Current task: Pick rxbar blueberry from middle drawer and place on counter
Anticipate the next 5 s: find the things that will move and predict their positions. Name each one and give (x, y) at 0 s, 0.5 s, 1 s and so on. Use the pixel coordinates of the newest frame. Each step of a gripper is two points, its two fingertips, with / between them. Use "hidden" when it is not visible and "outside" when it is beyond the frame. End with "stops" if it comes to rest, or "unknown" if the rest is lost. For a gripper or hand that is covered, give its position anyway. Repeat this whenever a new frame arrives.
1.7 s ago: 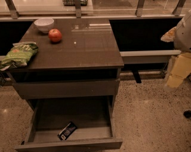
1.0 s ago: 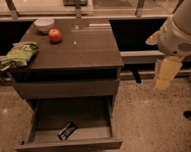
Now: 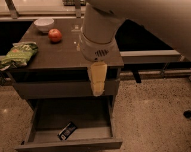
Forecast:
robot gripper with yellow fingers: (78, 49)/(97, 95) (71, 55)/(89, 99) (62, 76)/(80, 112) (61, 79)/(79, 114) (61, 84)/(79, 117) (61, 90)/(81, 120) (61, 96)/(82, 124) (56, 106)/(82, 128) (54, 111)/(82, 128) (53, 116)/(82, 128) (53, 121)/(82, 129)

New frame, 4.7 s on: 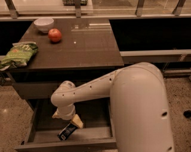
dark blue rxbar blueberry: (67, 131) (67, 131) (67, 131) (68, 131) (69, 132) (70, 132) (69, 129) (69, 125) (71, 118) (74, 99) (78, 80)
robot gripper with yellow fingers: (53, 117)/(81, 128) (53, 123)/(82, 130) (54, 128)/(82, 132) (56, 132)/(80, 134) (60, 133)/(76, 134) (63, 133)/(73, 135) (63, 129)/(73, 132) (63, 124)/(74, 128) (64, 116)/(77, 120) (67, 98)/(81, 102) (70, 80)/(84, 84)

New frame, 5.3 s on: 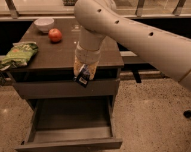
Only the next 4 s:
dark blue rxbar blueberry: (84, 75) (85, 81) (85, 77) (84, 68) (84, 60) (86, 55) stops
robot gripper with yellow fingers: (76, 75)/(91, 80) (76, 81)/(92, 85) (76, 77)/(92, 81) (76, 68)/(91, 72) (76, 59)/(90, 64) (80, 52)/(90, 59) (77, 46)/(94, 60) (74, 41)/(100, 62) (78, 40)/(107, 61)

